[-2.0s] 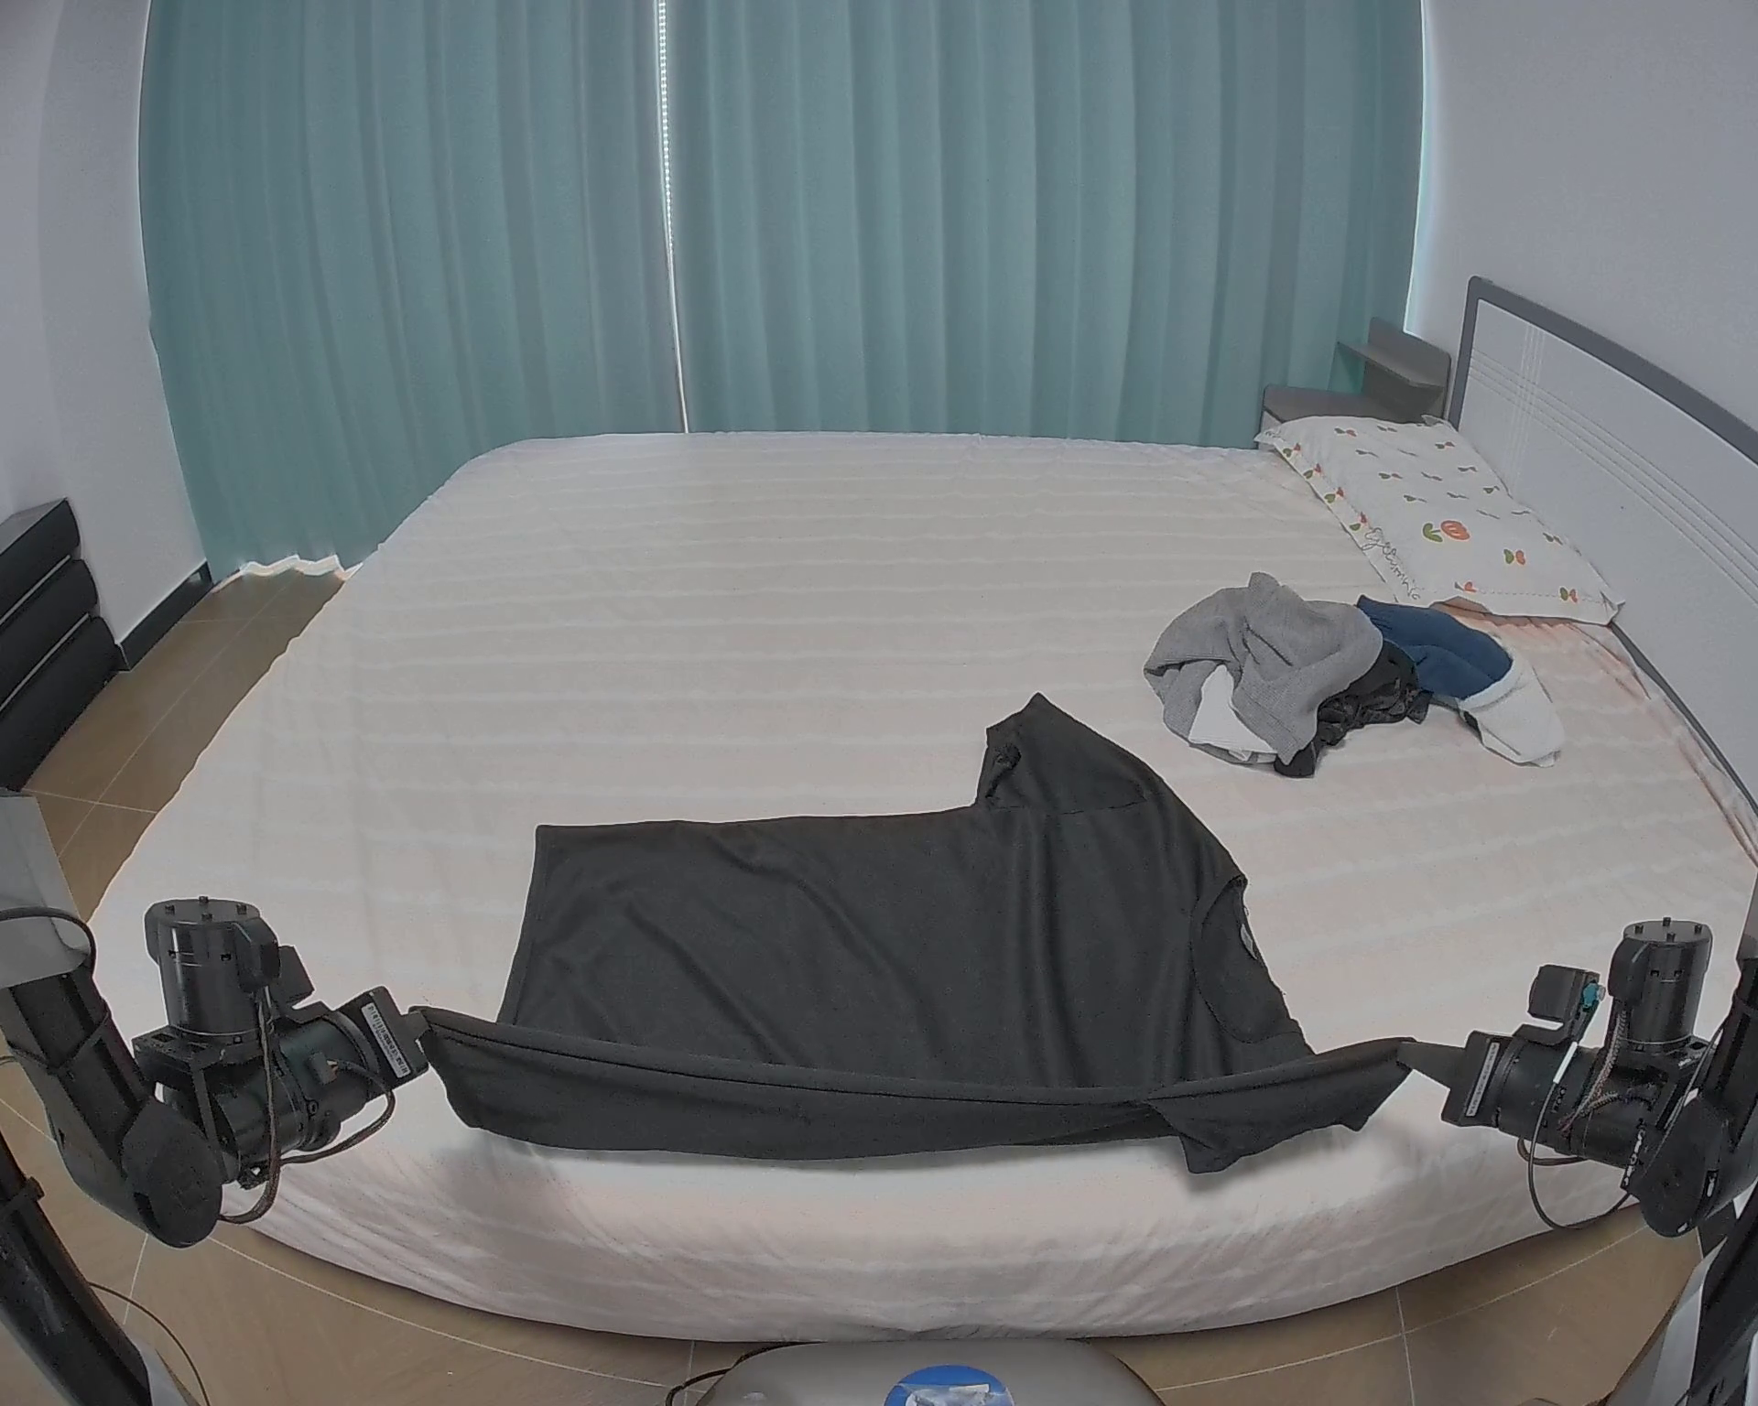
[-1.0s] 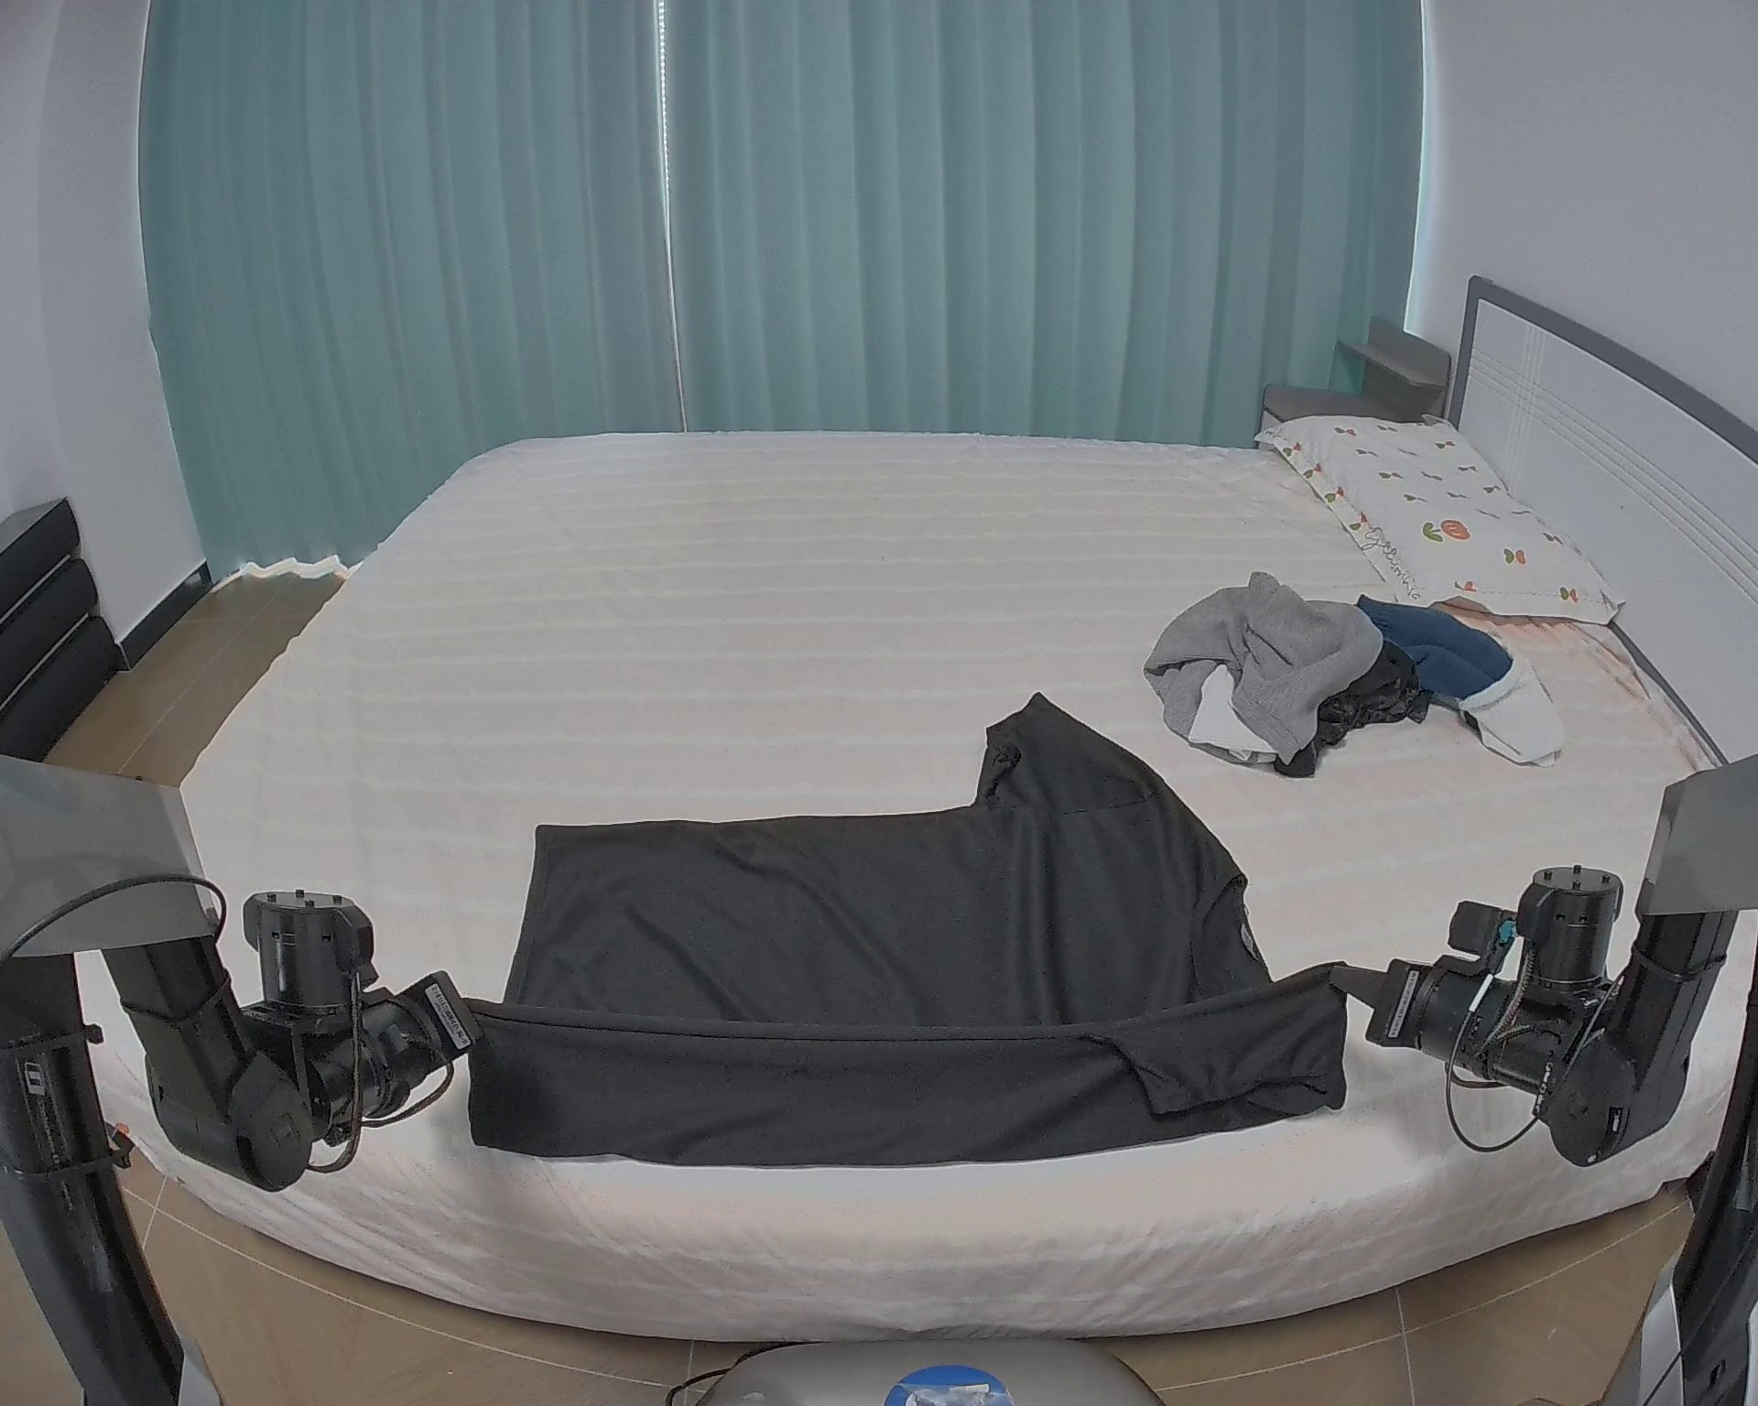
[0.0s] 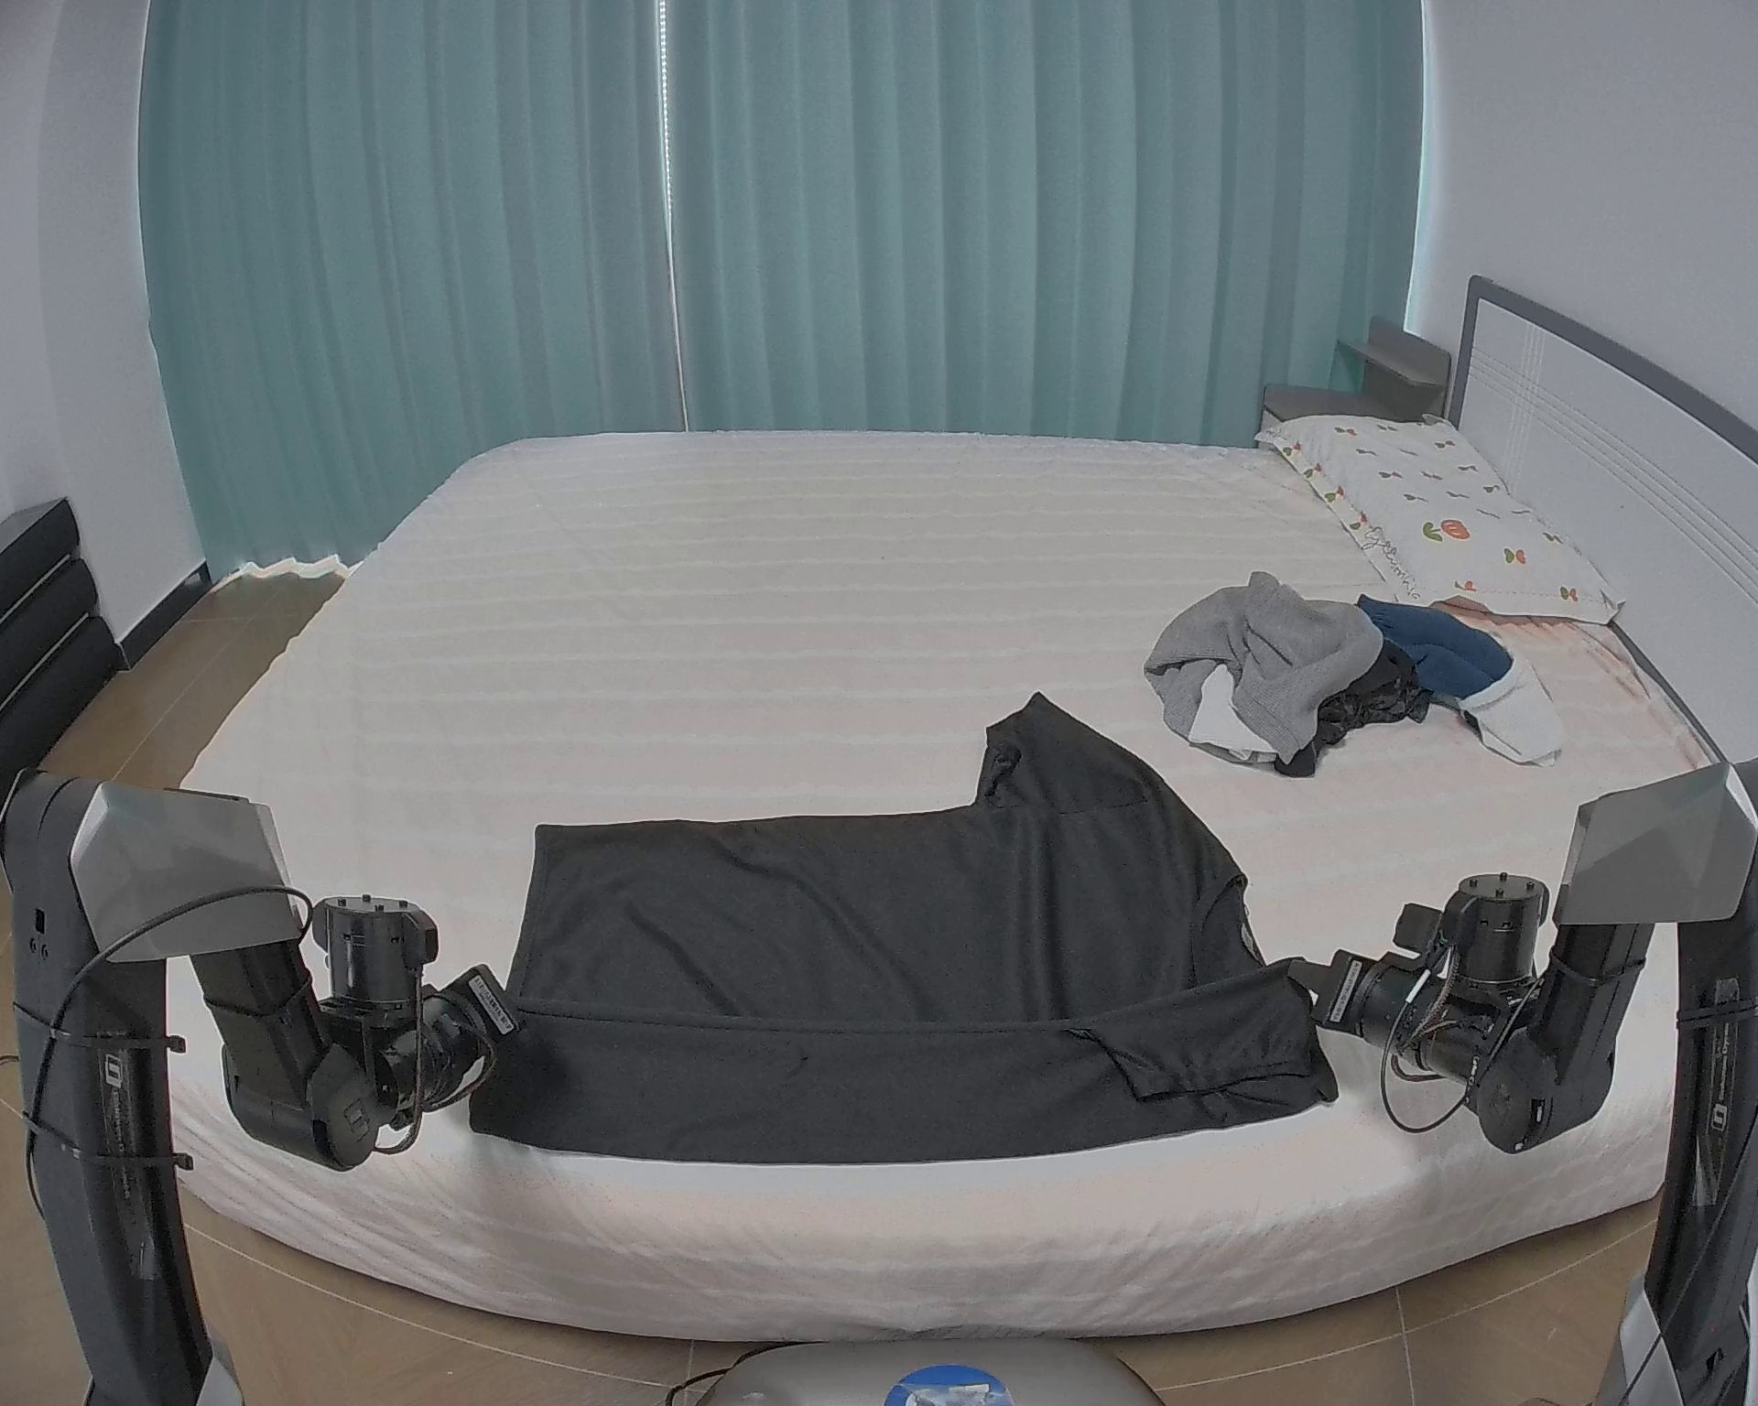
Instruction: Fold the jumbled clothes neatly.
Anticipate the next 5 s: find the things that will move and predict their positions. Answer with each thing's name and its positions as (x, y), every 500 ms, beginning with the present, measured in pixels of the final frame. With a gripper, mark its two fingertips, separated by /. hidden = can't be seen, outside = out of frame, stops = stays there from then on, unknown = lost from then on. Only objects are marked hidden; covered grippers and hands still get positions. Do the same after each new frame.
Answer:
robot's left gripper: (490, 1010)/(495, 1006) (491, 1012)/(496, 1009) (494, 1015)/(499, 1011) (451, 1040)/(530, 977) (440, 1046)/(505, 966) (453, 1070)/(517, 988) (458, 1076)/(523, 996) (461, 1080)/(527, 1001) stops
robot's right gripper: (1300, 956)/(1304, 957) (1293, 965)/(1297, 966) (1284, 972)/(1300, 978) (1268, 947)/(1330, 991) (1290, 917)/(1323, 994) (1267, 902)/(1308, 986) (1197, 971)/(1256, 1057) (1168, 1006)/(1234, 1087) (1164, 1005)/(1221, 1074) (1197, 1028)/(1200, 1033) (1202, 984)/(1205, 989)

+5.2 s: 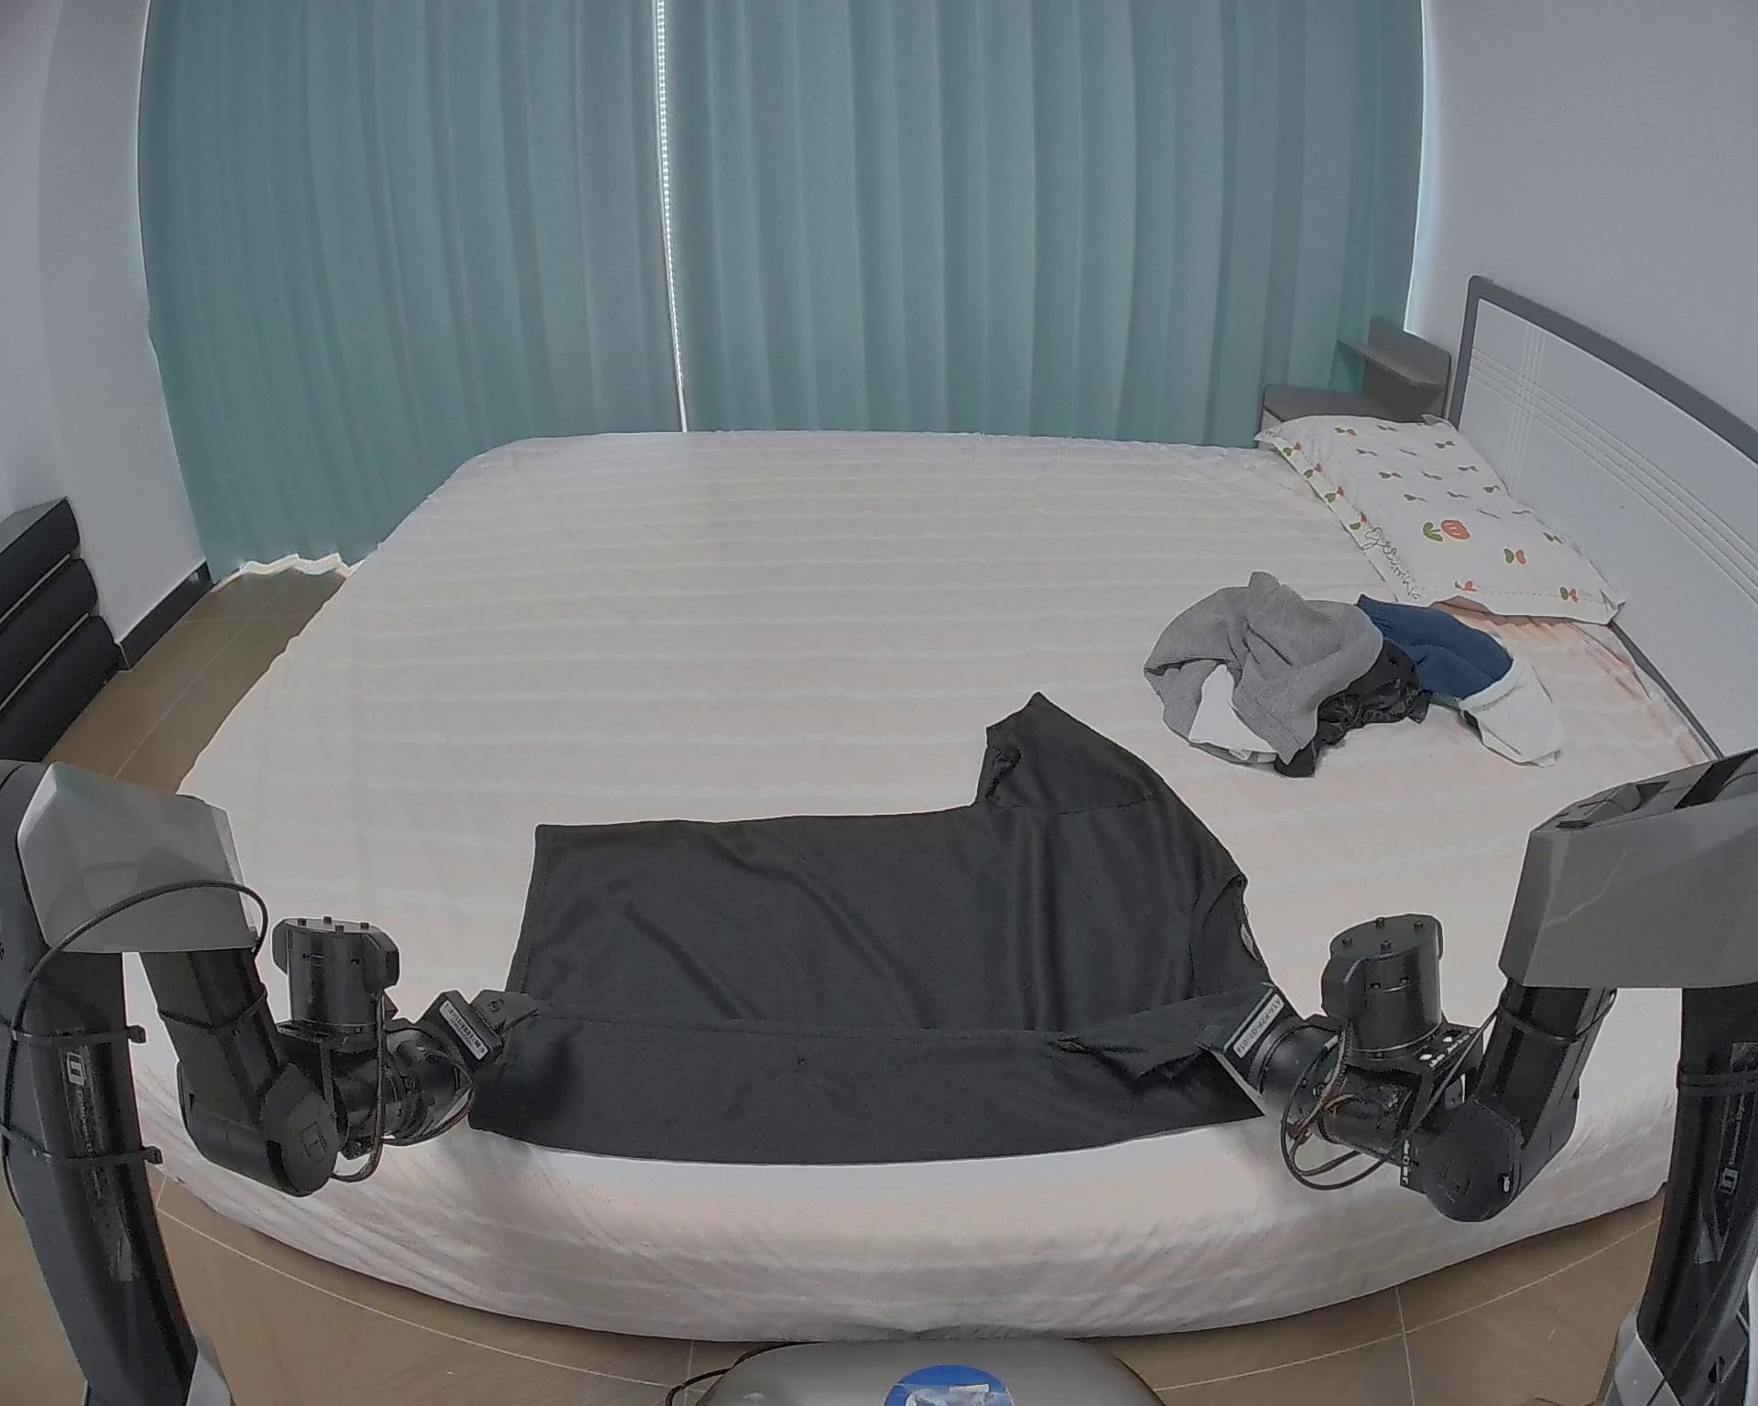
robot's right gripper: (1208, 1024)/(1212, 1028) (1209, 1077)/(1223, 1089) (1227, 995)/(1305, 1068) (1235, 979)/(1296, 1056) (1234, 990)/(1290, 1063) (1264, 1046)/(1267, 1050) (1270, 1052)/(1274, 1056) (1202, 1026)/(1206, 1029) (1205, 1078)/(1209, 1081) (1240, 1020)/(1244, 1025) (1274, 917)/(1303, 1012)

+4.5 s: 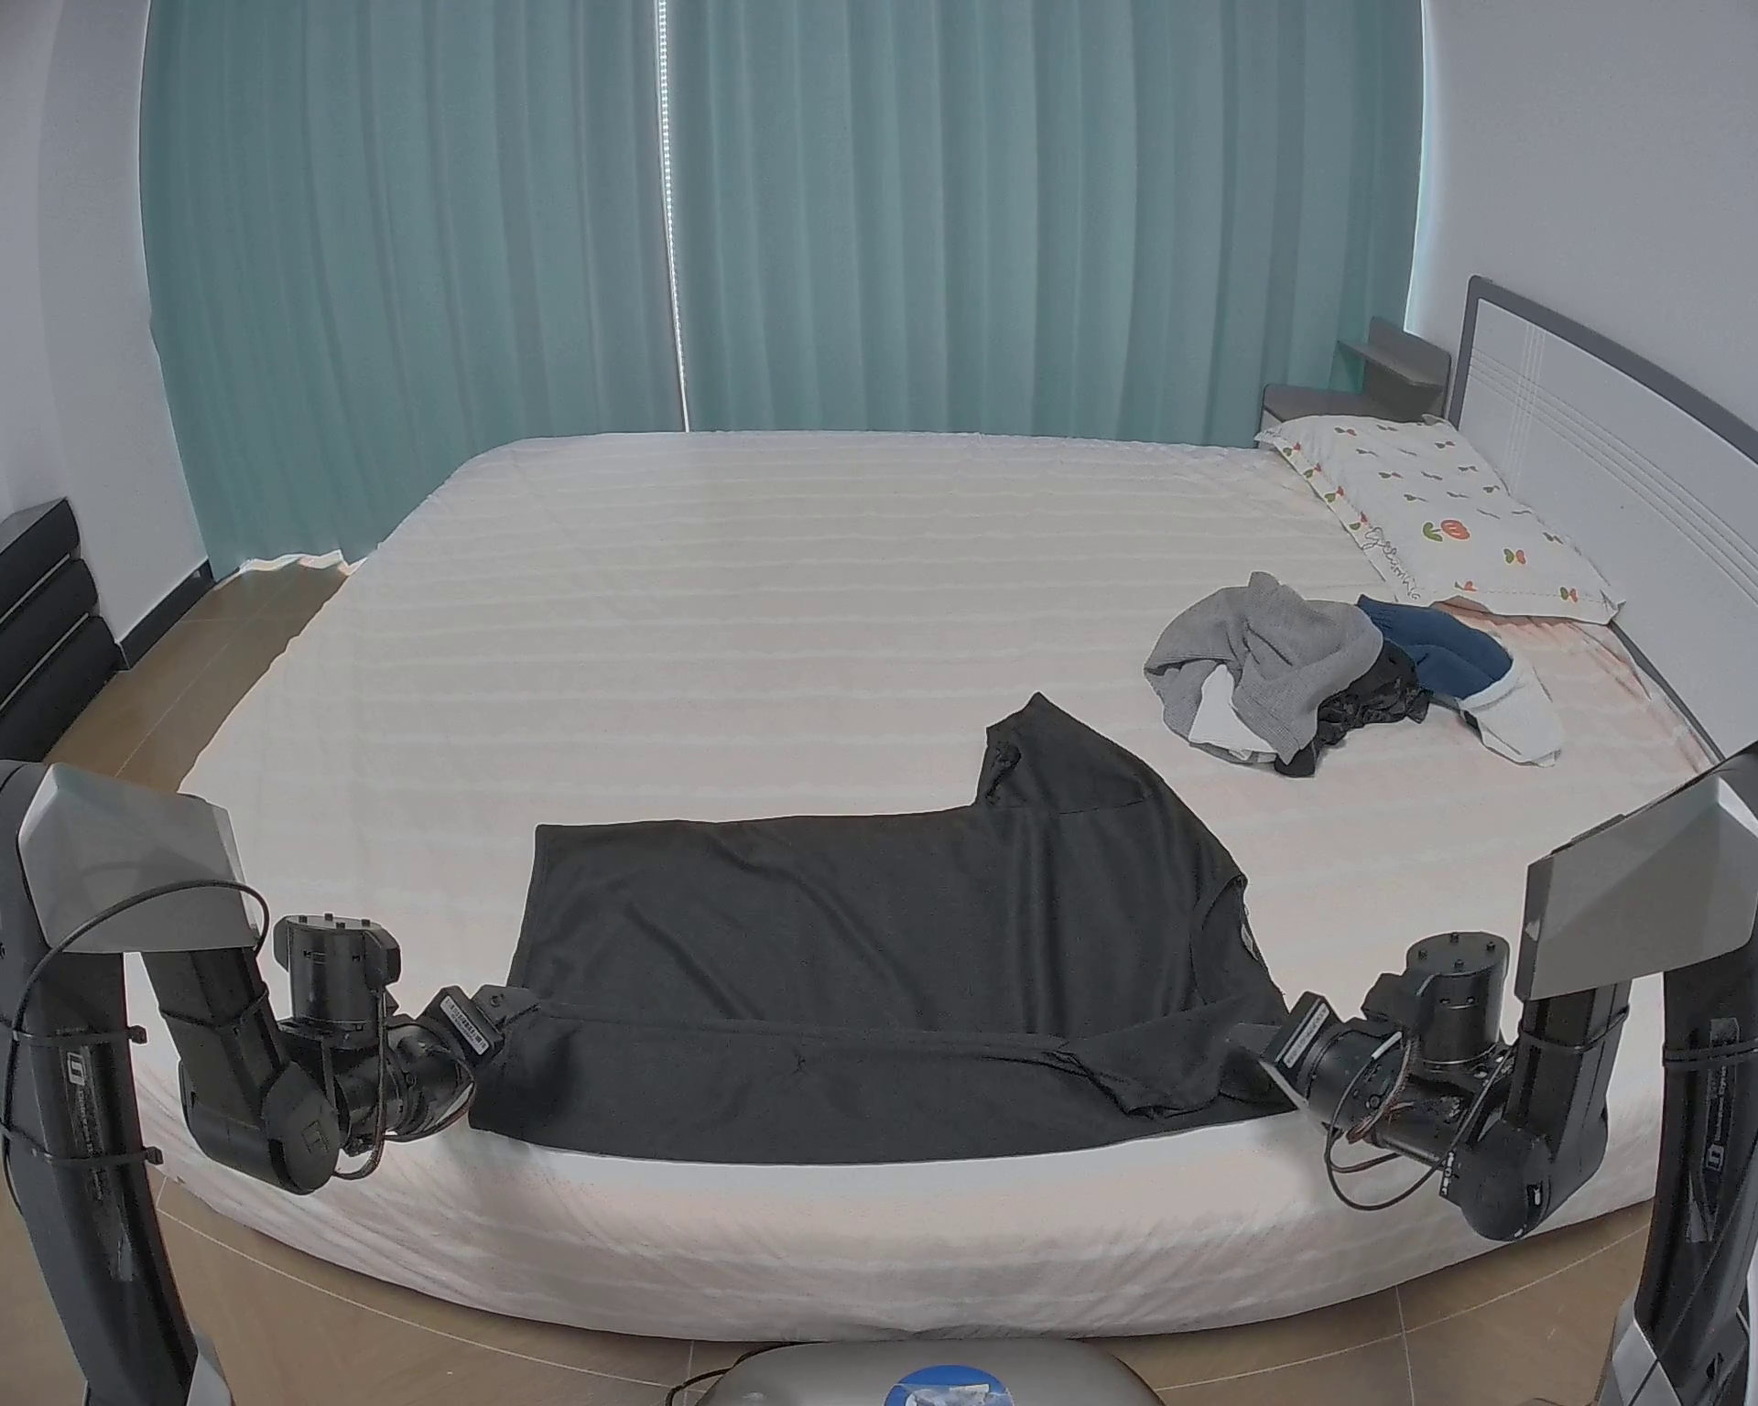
black T-shirt: (920, 969) (920, 969) (928, 984) (941, 1007) (953, 1031) (943, 1042) (933, 1047) stops
robot's left gripper: (461, 1080)/(530, 1003) (447, 1061)/(515, 984) (440, 1059)/(506, 980) (440, 1064)/(507, 985) (445, 1060)/(512, 981) (446, 1063)/(512, 984) (448, 1060)/(515, 981) (457, 990)/(523, 910) (485, 891)/(558, 821) (512, 904)/(583, 842) (533, 911)/(580, 872)
robot's right gripper: (1240, 1020)/(1244, 1025) (1274, 917)/(1303, 1012) (1313, 894)/(1326, 997) (1311, 895)/(1324, 998) (1304, 901)/(1318, 1002) (1303, 903)/(1318, 1004) (1300, 906)/(1316, 1006) (1293, 914)/(1311, 1013) stops

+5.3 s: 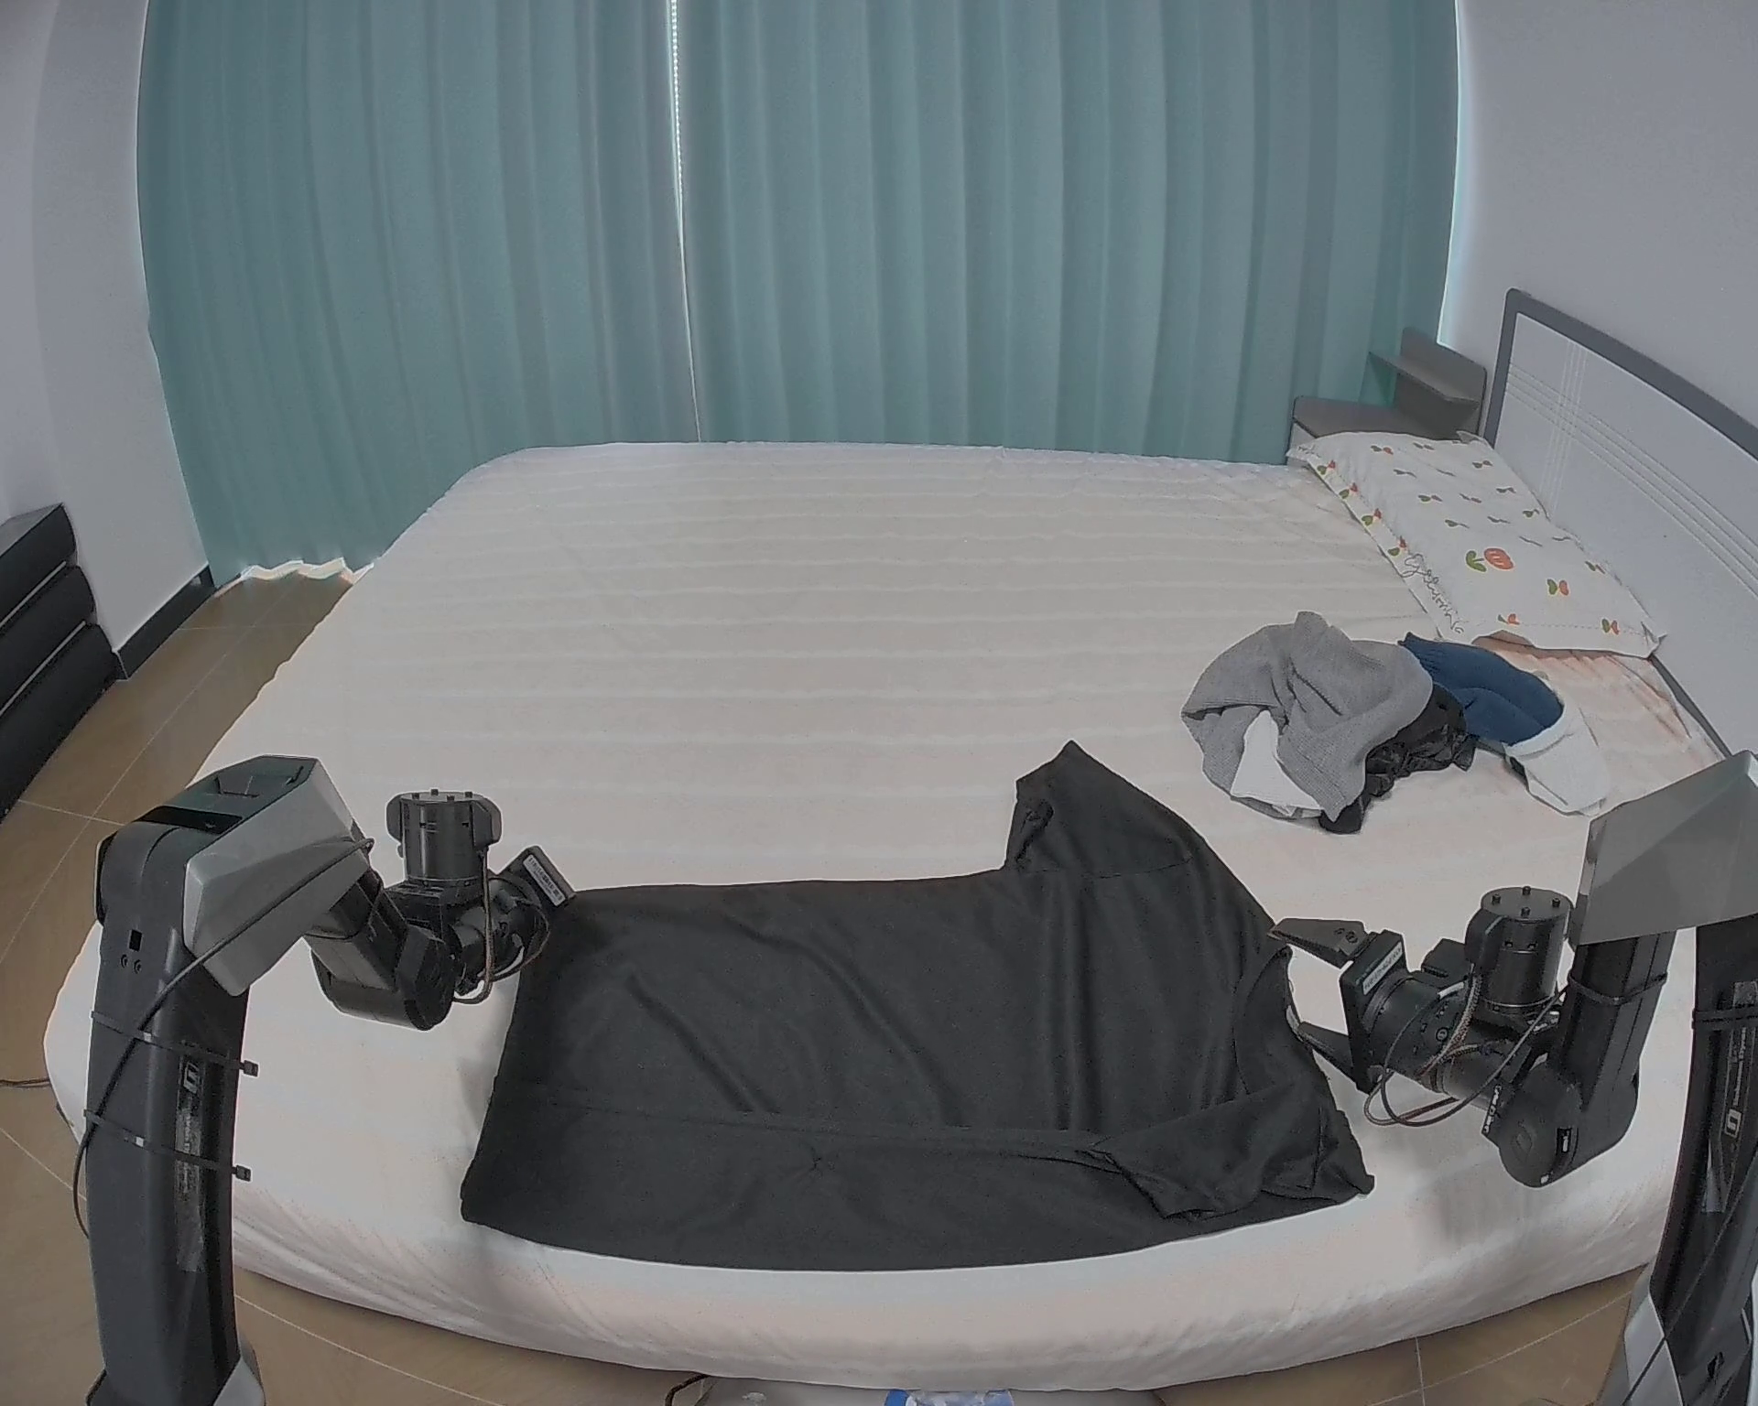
robot's left gripper: (545, 894)/(550, 891) (540, 880)/(544, 876) (539, 893)/(543, 889) (538, 897)/(541, 893) (536, 896)/(540, 892) (536, 897)/(540, 893) (534, 896)/(538, 892) (522, 871)/(526, 867) (508, 860)/(512, 855) (500, 852)/(504, 848) (495, 844)/(499, 839)
robot's right gripper: (1282, 919)/(1304, 1015) (1254, 882)/(1295, 967) (1181, 807)/(1253, 868) (1154, 773)/(1229, 826) (1157, 782)/(1233, 834) (1167, 807)/(1218, 842) (1208, 830)/(1212, 832) (1230, 801)/(1234, 803) (1246, 775)/(1250, 778) (1251, 795)/(1255, 798) (1277, 775)/(1280, 778)

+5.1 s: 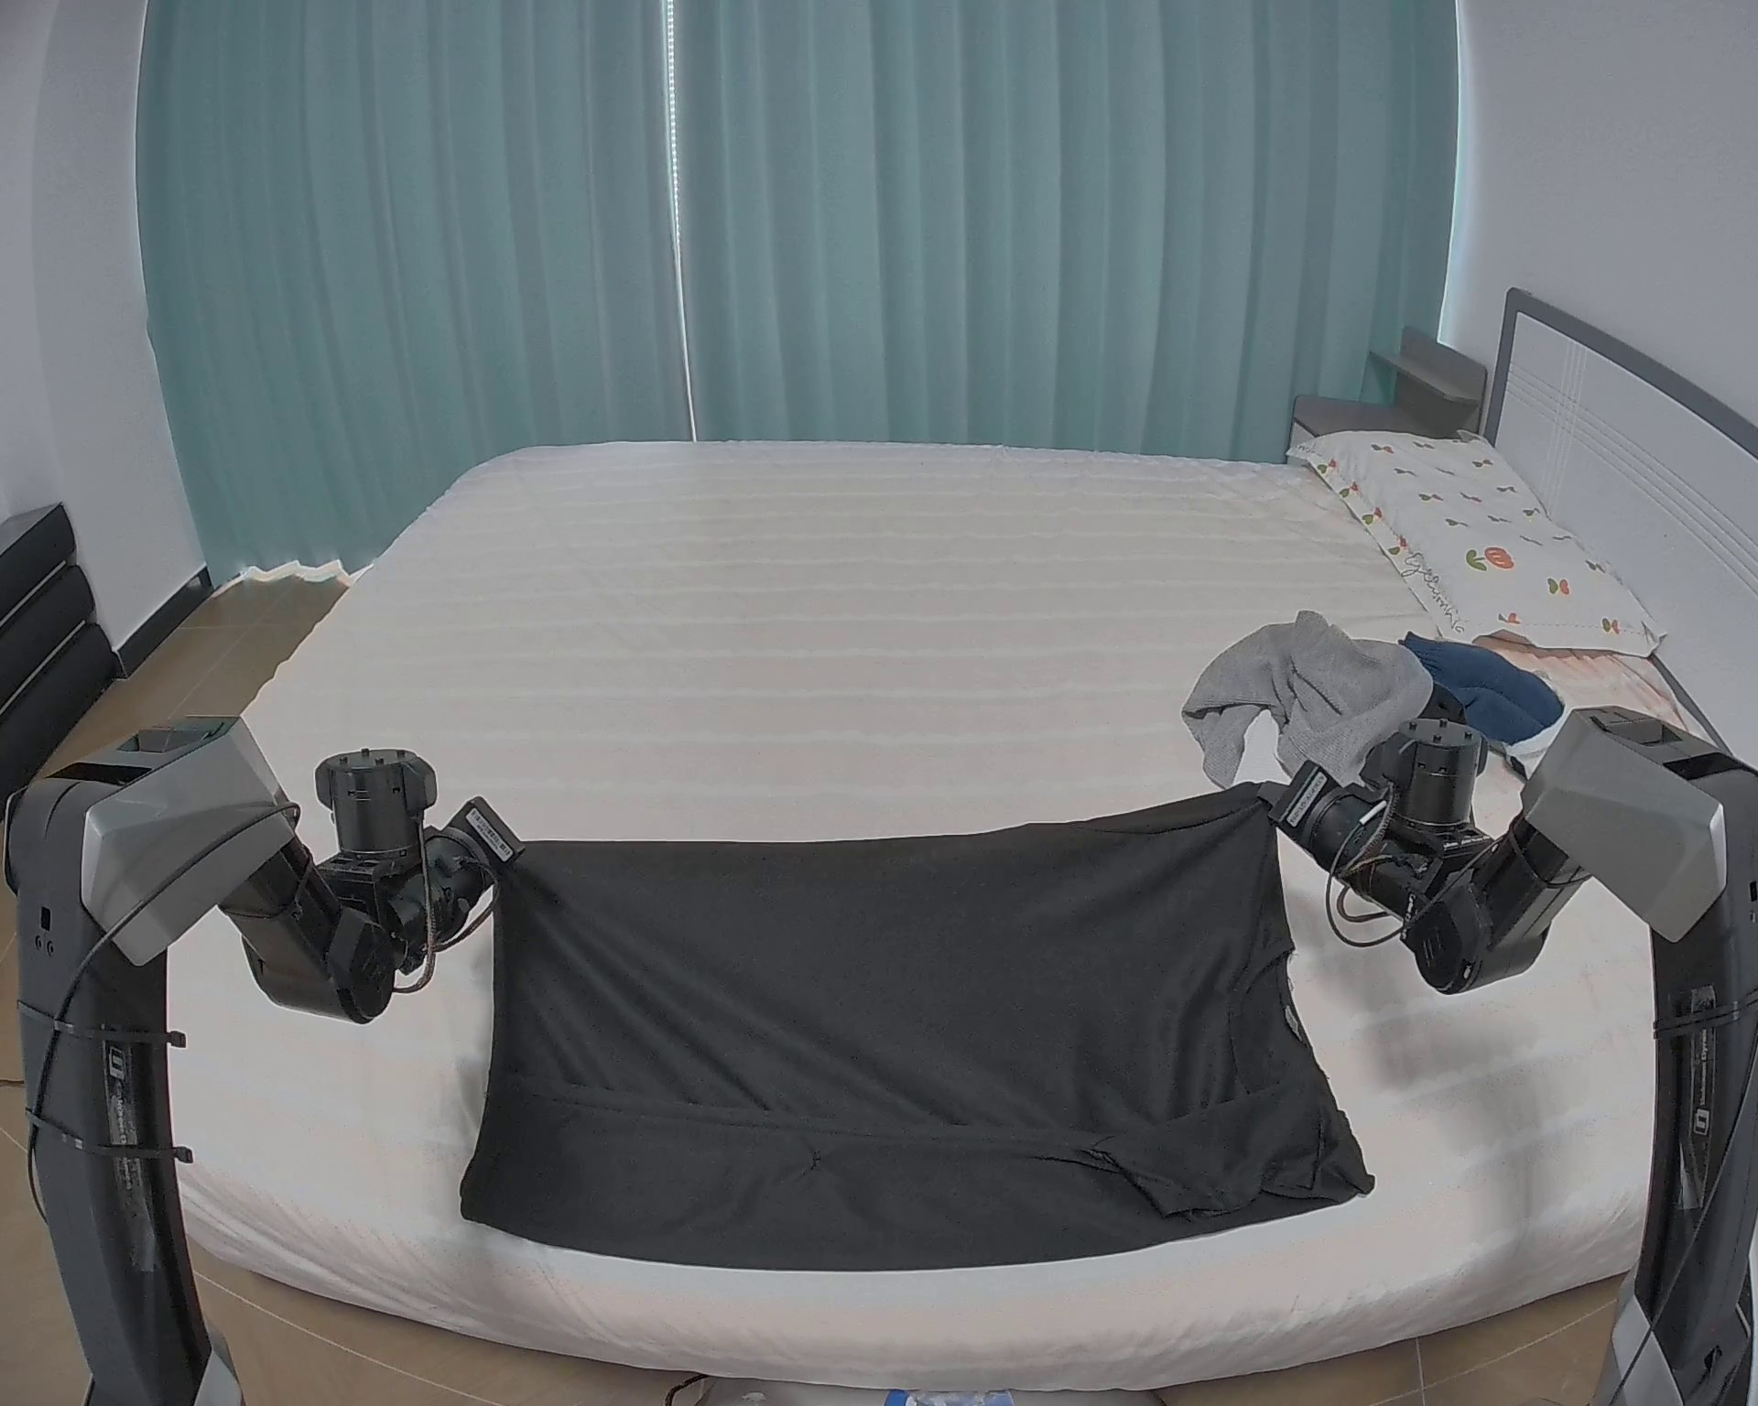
black T-shirt: (915, 1035) (912, 1044) (911, 1057) (919, 1082) (922, 1094) (919, 1080) (914, 1060) (915, 1062) (916, 1087) (918, 1103) (918, 1110)
robot's left gripper: (495, 844)/(499, 839) (489, 855)/(493, 851) (488, 868)/(493, 865) (497, 914)/(503, 913) (498, 969)/(503, 969) (476, 925)/(482, 925) (504, 840)/(509, 837) (514, 875)/(519, 872) (515, 943)/(520, 942) (493, 978)/(498, 978) (487, 1027)/(492, 1028)
robot's right gripper: (1275, 778)/(1279, 782) (1289, 800)/(1292, 804) (1299, 831)/(1302, 834) (1304, 892)/(1307, 894) (1315, 941)/(1319, 943) (1314, 920)/(1317, 922) (1289, 802)/(1292, 804) (1274, 844)/(1278, 846) (1291, 918)/(1294, 920) (1316, 984)/(1319, 985) (1326, 1036)/(1329, 1037)

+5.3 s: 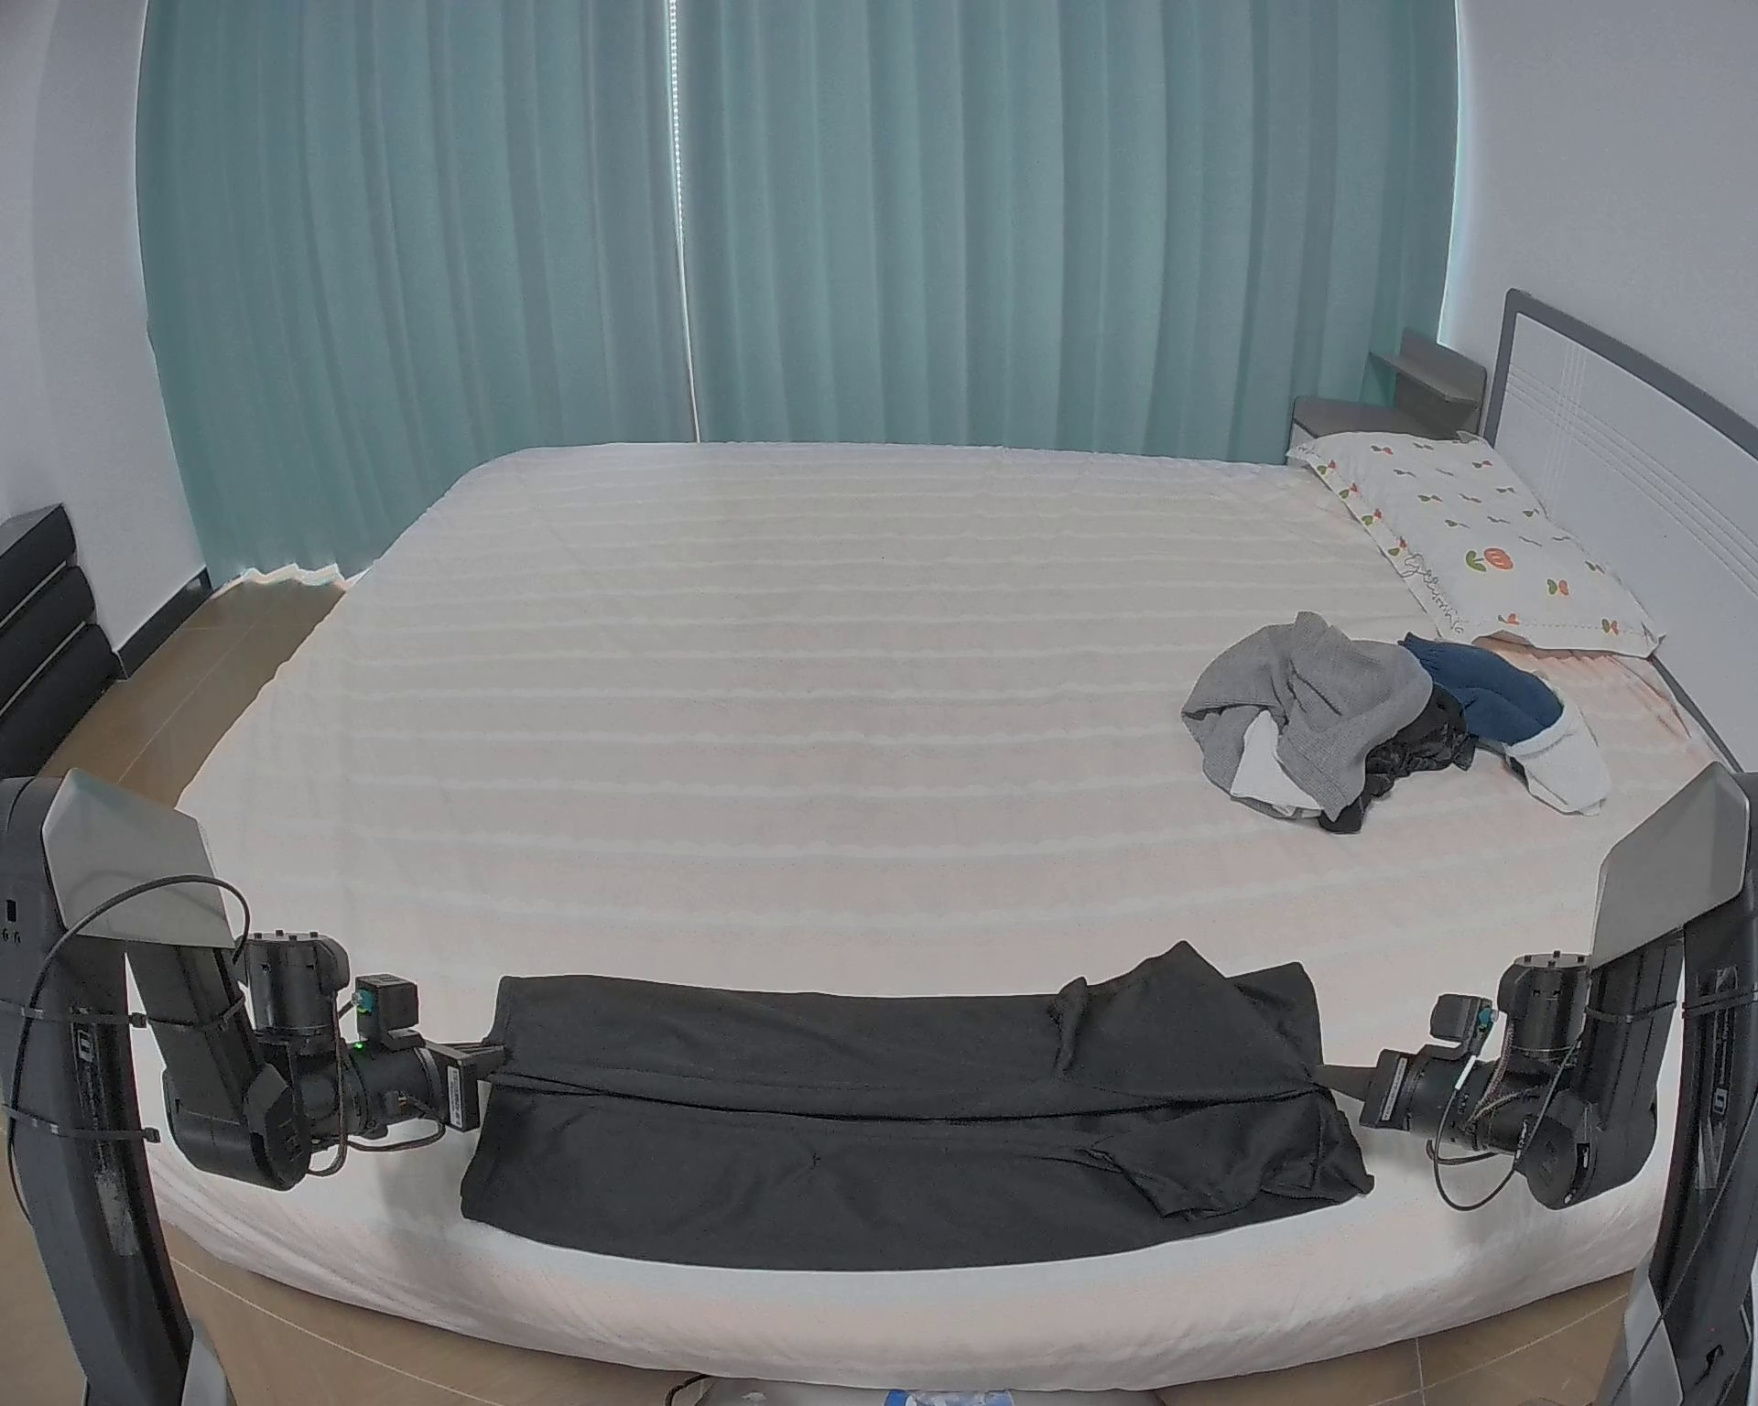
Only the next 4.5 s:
robot's left gripper: (493, 1051)/(498, 1053) (455, 1048)/(546, 1081) (450, 1006)/(532, 1002) (474, 1009)/(556, 967) (485, 1002)/(568, 951) (518, 981)/(522, 979) (517, 980)/(522, 977) (504, 972)/(509, 969) stops
robot's right gripper: (1323, 1060)/(1326, 1061) (1303, 1056)/(1349, 1065) (1310, 986)/(1361, 1027) (1289, 956)/(1337, 1012) (1282, 944)/(1332, 1003) (1276, 938)/(1326, 997) (1279, 949)/(1300, 971) (1299, 950)/(1302, 953) (1307, 923)/(1310, 927) (1309, 923)/(1312, 925)

